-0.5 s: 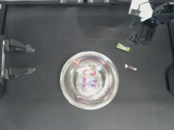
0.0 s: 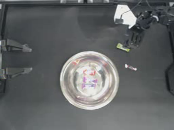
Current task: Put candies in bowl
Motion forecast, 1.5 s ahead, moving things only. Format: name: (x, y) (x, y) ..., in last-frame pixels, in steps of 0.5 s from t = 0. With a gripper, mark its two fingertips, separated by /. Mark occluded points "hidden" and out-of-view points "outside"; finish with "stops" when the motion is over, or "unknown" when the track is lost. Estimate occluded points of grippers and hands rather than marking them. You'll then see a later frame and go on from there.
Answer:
right gripper: (123, 46)/(125, 34) (121, 50)/(124, 40) (121, 52)/(124, 42) (121, 52)/(124, 44)

